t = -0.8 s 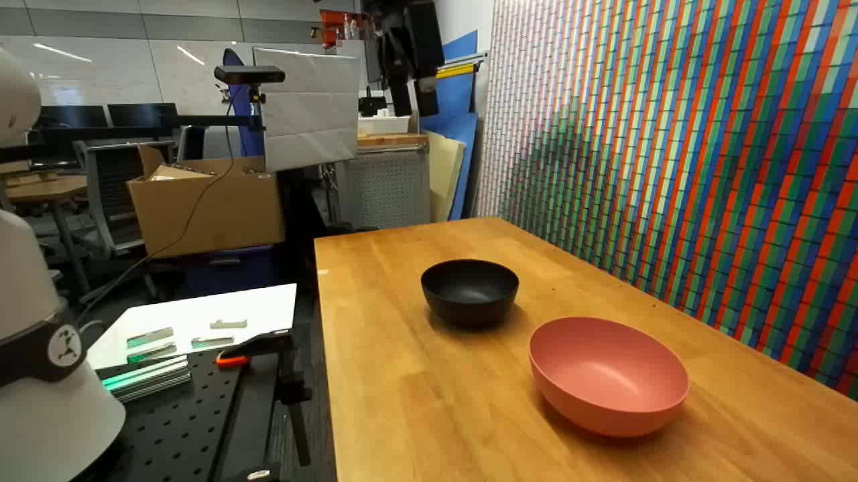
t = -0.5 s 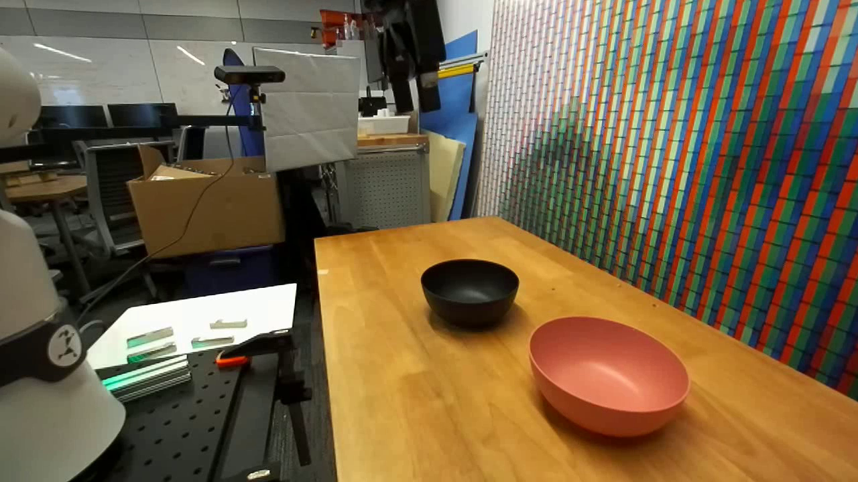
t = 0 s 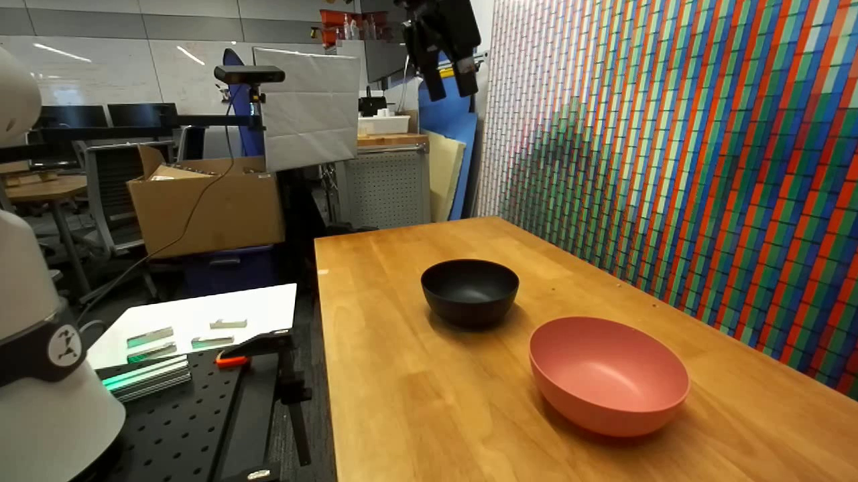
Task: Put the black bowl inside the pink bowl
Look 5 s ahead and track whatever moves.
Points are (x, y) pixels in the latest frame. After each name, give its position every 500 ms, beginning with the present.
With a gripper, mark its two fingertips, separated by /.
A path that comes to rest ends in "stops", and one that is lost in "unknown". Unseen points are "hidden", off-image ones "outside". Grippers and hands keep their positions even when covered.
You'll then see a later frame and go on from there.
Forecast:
black bowl: (469, 292) (469, 292) (469, 292) (469, 292) (469, 293) (473, 291) (488, 284) (531, 263) (596, 257) (602, 270) (580, 288)
gripper: (469, 95)/(440, 101) (506, 161)/(477, 157) (502, 248)/(476, 234) (503, 308)/(478, 289) (500, 326)/(479, 309) (493, 322)/(486, 316) (508, 301)/(505, 299) (554, 270)/(553, 269) (631, 261)/(629, 260) (636, 296)/(634, 294) (585, 310)/(584, 308)

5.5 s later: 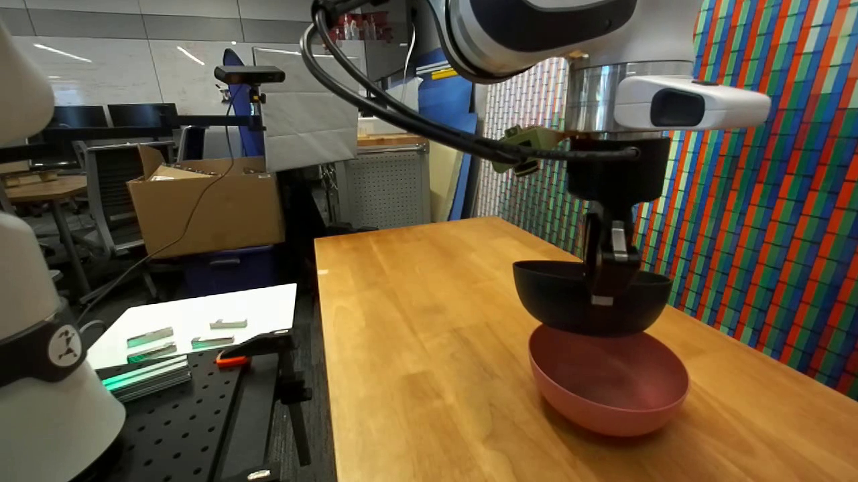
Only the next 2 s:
black bowl: (591, 297) (609, 351) (615, 368) stops
gripper: (597, 325)/(596, 322) (610, 338)/(605, 322) (639, 322)/(619, 283) (596, 208)/(565, 191) (577, 144)/(536, 138)

